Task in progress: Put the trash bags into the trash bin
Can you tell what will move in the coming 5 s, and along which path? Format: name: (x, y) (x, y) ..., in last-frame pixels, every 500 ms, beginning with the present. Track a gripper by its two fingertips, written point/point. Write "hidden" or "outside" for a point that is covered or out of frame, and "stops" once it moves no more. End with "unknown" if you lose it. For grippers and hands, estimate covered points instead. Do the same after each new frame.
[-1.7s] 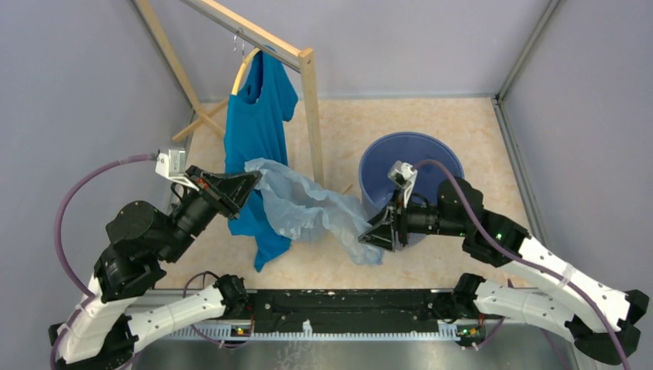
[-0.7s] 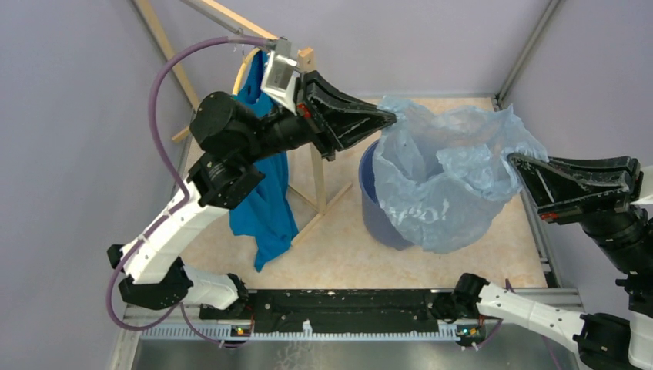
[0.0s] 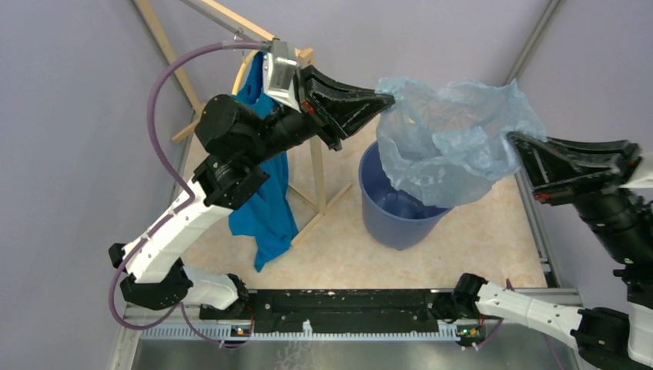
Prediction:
light blue plastic trash bag: (452, 139) (433, 144) (413, 150) (404, 157) (409, 175) (410, 191) (407, 189) (402, 184) (392, 183) (389, 193) (386, 197)
blue trash bin: (409, 188) (409, 188) (409, 188) (409, 188) (409, 188) (409, 188) (407, 189) (397, 188) (381, 190) (379, 204) (378, 210)
robot's left gripper: (391, 94)/(391, 94) (365, 124)/(365, 124) (328, 118)/(328, 118) (346, 125)/(346, 125) (357, 152)/(357, 152) (351, 160)/(351, 160) (350, 168)/(350, 168) (347, 169)/(347, 169) (345, 172)/(345, 172) (341, 170)/(341, 170) (331, 170)/(331, 170)
robot's right gripper: (513, 130)/(513, 130) (455, 152)/(455, 152) (478, 148)/(479, 148) (474, 157)/(474, 157) (482, 184)/(487, 183) (443, 191)/(470, 194) (433, 169)/(469, 174) (430, 158)/(457, 160) (414, 163)/(422, 161) (412, 170)/(414, 169) (406, 173)/(422, 168)

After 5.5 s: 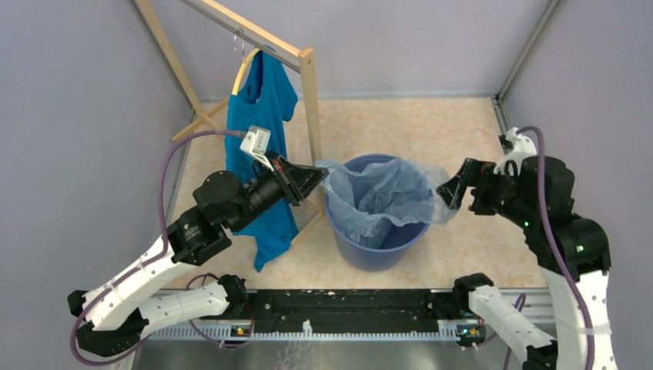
light blue plastic trash bag: (385, 198) (382, 198) (382, 197) (381, 198) (381, 199) (381, 199) (380, 199) (379, 205) (380, 212) stops
robot's left gripper: (326, 169)/(326, 169) (326, 169)/(326, 169) (319, 167)/(319, 167) (300, 175)/(326, 180) (313, 196)/(336, 206) (318, 186)/(328, 188) (308, 190)/(308, 190) (303, 218)/(303, 218) (304, 237)/(304, 237) (300, 241)/(300, 241) (309, 240)/(309, 240)
robot's right gripper: (439, 188)/(470, 190) (428, 209)/(447, 217) (439, 208)/(441, 208) (438, 203)/(439, 203) (438, 202)/(438, 202) (439, 204)/(439, 204) (447, 211)/(447, 211) (449, 232)/(449, 232) (445, 244)/(447, 244) (445, 250)/(446, 250) (439, 249)/(447, 248)

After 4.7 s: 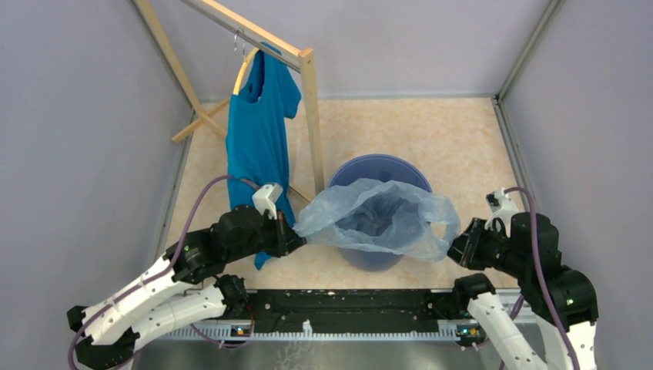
robot's left gripper: (305, 240)/(305, 240) (308, 240)/(308, 240) (307, 239)/(307, 239) (298, 236)/(298, 236) (304, 237)/(304, 237) (307, 234)/(307, 234) (291, 226)/(312, 233) (266, 217)/(283, 241) (306, 200)/(326, 226) (300, 198)/(317, 216) (309, 195)/(310, 196)
robot's right gripper: (442, 246)/(443, 247) (439, 254)/(452, 251) (426, 240)/(441, 245) (430, 234)/(430, 234) (444, 253)/(444, 253) (447, 220)/(451, 222) (450, 211)/(474, 216) (448, 217)/(477, 211) (433, 199)/(459, 188) (433, 188)/(444, 183) (438, 174)/(438, 173)

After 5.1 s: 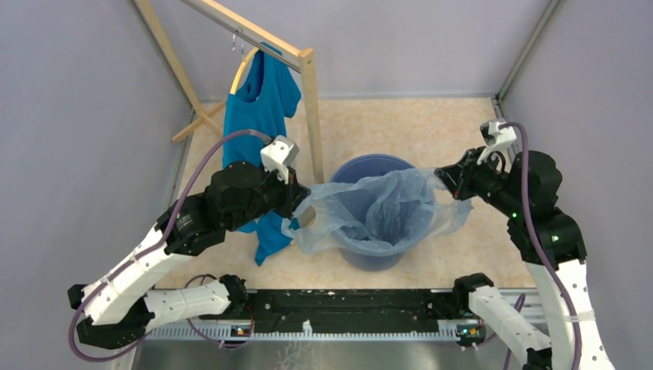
robot's left gripper: (308, 190)/(308, 190) (311, 179)/(312, 179) (308, 177)/(309, 177) (312, 186)/(312, 186) (316, 194)/(316, 194) (317, 209)/(317, 209) (299, 204)/(317, 208) (288, 217)/(309, 232) (311, 225)/(326, 237) (323, 242)/(324, 242) (323, 246)/(324, 246)
robot's right gripper: (436, 169)/(436, 169) (430, 156)/(430, 156) (419, 163)/(419, 163) (415, 168)/(415, 168) (418, 180)/(418, 180) (417, 192)/(418, 192) (422, 177)/(440, 179) (444, 200)/(470, 204) (429, 227)/(445, 231) (417, 231)/(422, 233) (415, 234)/(420, 237)

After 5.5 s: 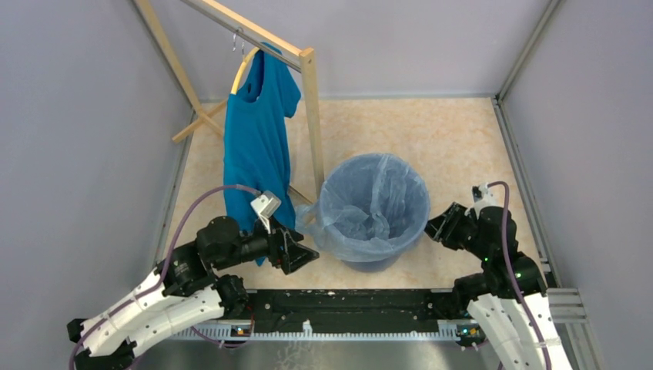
robot's left gripper: (304, 237)/(319, 253) (311, 218)/(327, 239) (327, 235)/(327, 236) (328, 244)/(328, 244) (327, 244)/(327, 244) (326, 243)/(327, 244) (326, 243)/(327, 244) (325, 242)/(327, 243) (325, 243)/(329, 245) (314, 243)/(329, 252) (303, 236)/(319, 249)
robot's right gripper: (422, 224)/(430, 227) (422, 225)/(430, 228) (421, 224)/(429, 227) (414, 231)/(421, 234) (446, 184)/(473, 190) (389, 177)/(413, 168) (356, 210)/(380, 196) (353, 233)/(378, 216) (355, 231)/(381, 216) (361, 212)/(390, 201) (411, 188)/(443, 182)

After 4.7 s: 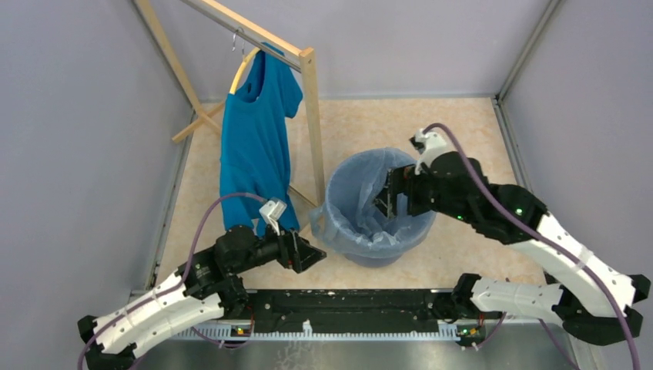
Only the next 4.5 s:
light blue plastic trash bag: (377, 203) (377, 203) (377, 203) (377, 202) (391, 201) (449, 203) (474, 203) (478, 208) (482, 213) (483, 213)
blue trash bin: (379, 206) (379, 206) (379, 206) (379, 205) (394, 204) (450, 209) (476, 211) (480, 214) stops
robot's left gripper: (309, 242)/(325, 253) (294, 234)/(310, 247) (286, 226)/(304, 239) (285, 226)/(304, 241) (284, 228)/(303, 242) (285, 228)/(304, 243) (286, 229)/(305, 245) (293, 230)/(312, 246) (300, 231)/(318, 247) (268, 179)/(286, 201)
robot's right gripper: (374, 200)/(404, 191) (425, 189)/(457, 187) (420, 195)/(445, 192) (427, 192)/(430, 192) (444, 191)/(446, 191) (520, 211)/(522, 213) (519, 208)/(526, 213) (520, 208)/(545, 231) (545, 216)/(569, 247) (569, 183)/(593, 194)

